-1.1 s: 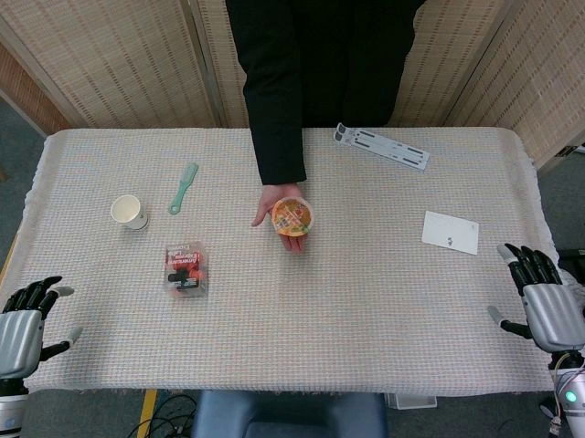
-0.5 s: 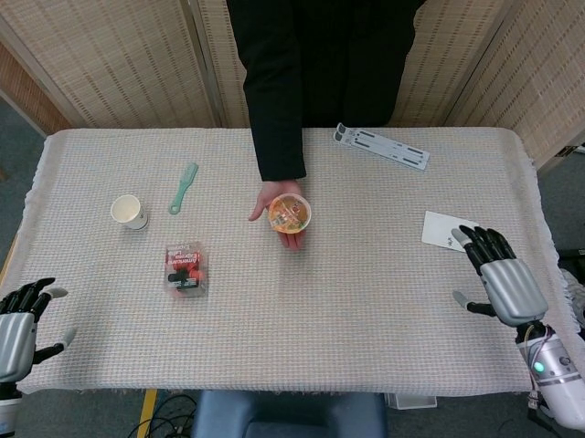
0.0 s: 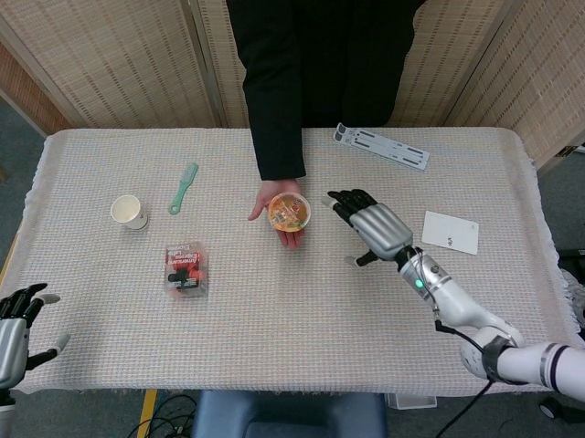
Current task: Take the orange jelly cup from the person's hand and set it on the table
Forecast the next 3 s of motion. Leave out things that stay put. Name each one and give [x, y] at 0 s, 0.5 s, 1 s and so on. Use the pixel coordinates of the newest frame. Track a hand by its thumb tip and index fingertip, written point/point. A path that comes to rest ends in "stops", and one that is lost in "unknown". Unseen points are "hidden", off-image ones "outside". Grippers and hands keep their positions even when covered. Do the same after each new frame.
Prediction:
orange jelly cup: [289, 212] [290, 214] [292, 207] [326, 203] [378, 220] [373, 235] [374, 237]
left robot hand: [69, 336]/[59, 297] [57, 339]/[47, 303] [54, 340]/[43, 304] [59, 339]/[49, 301] [66, 337]/[57, 300] [62, 339]/[53, 302] [66, 334]/[57, 297]
right robot hand: [347, 259]/[323, 199] [285, 244]/[261, 189] [286, 224]/[275, 190] [324, 224]/[307, 185] [371, 237]/[359, 206] [368, 258]/[350, 205] [407, 258]/[396, 203]
person's hand: [249, 219]/[285, 246] [250, 220]/[287, 245] [253, 218]/[292, 241] [253, 217]/[292, 241] [249, 214]/[288, 238] [245, 211]/[283, 235] [242, 208]/[280, 234]

